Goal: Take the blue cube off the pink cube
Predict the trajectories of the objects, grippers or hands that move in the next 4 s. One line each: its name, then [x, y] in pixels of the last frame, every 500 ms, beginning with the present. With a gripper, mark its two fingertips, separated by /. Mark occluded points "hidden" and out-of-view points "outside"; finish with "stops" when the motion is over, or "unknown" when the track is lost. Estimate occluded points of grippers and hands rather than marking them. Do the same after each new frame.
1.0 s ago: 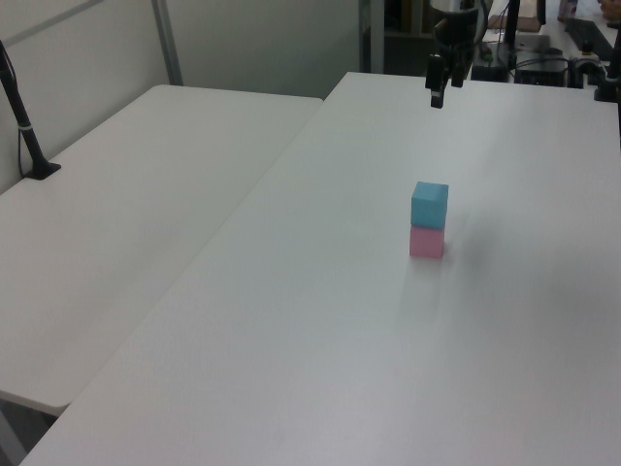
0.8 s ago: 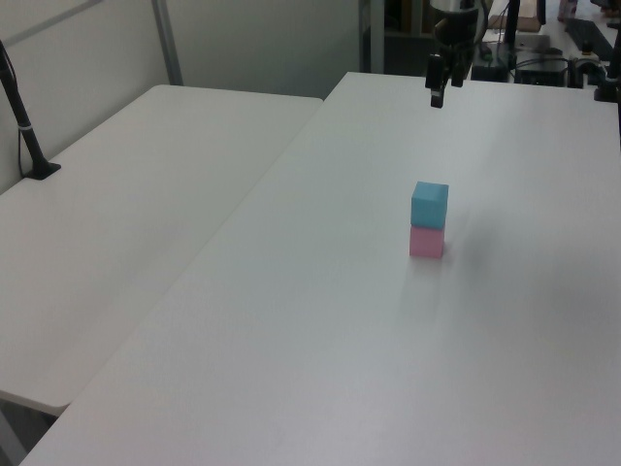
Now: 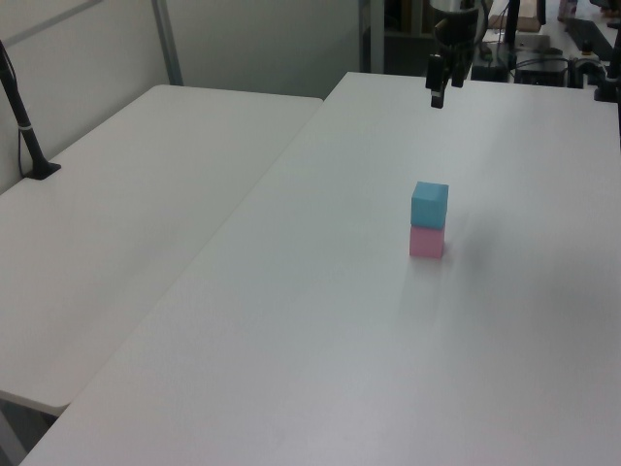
blue cube: [430, 205] [430, 205] [430, 205] [426, 201] [412, 192] [380, 190] [367, 211] stops
gripper: [456, 87]/[437, 106] [452, 125]/[441, 149] [439, 174]/[431, 200] [434, 199]/[428, 220] [419, 170]/[414, 186] [385, 180]/[379, 195] [373, 202]/[366, 220] [369, 181]/[357, 206] [421, 104]/[406, 126]

